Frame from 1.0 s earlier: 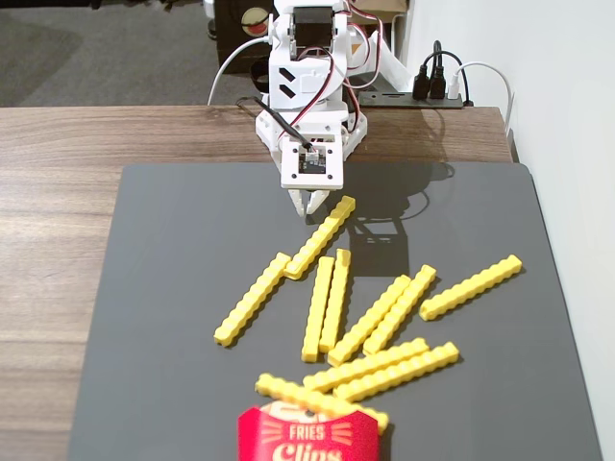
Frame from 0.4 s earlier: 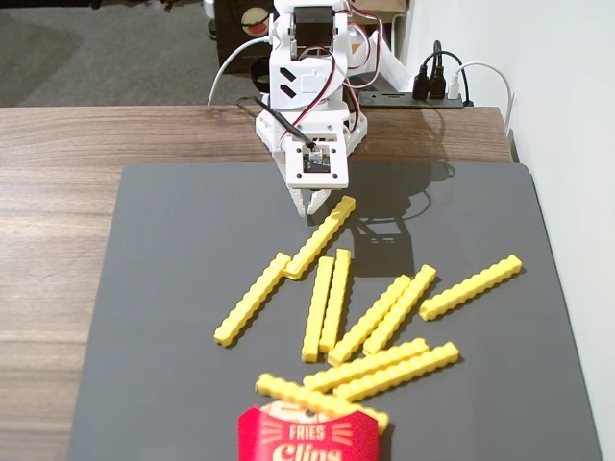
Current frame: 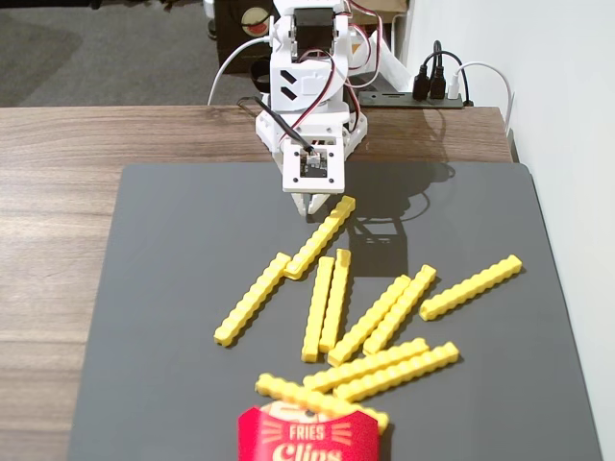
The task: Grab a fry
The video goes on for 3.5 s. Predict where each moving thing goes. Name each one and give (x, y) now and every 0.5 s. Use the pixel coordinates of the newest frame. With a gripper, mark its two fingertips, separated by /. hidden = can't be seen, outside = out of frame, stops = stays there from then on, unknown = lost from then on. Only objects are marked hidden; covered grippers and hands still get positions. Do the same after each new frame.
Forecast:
yellow crinkle fry: (321, 237) (321, 237) (321, 237) (321, 237) (322, 238) (322, 237) (312, 219) (295, 208)
gripper: (308, 214)/(308, 214) (315, 204)/(315, 204) (325, 205)/(350, 210) (331, 216)/(361, 221) (333, 218)/(353, 221) (332, 216)/(339, 217) (316, 190)/(323, 190) (300, 187)/(307, 187)

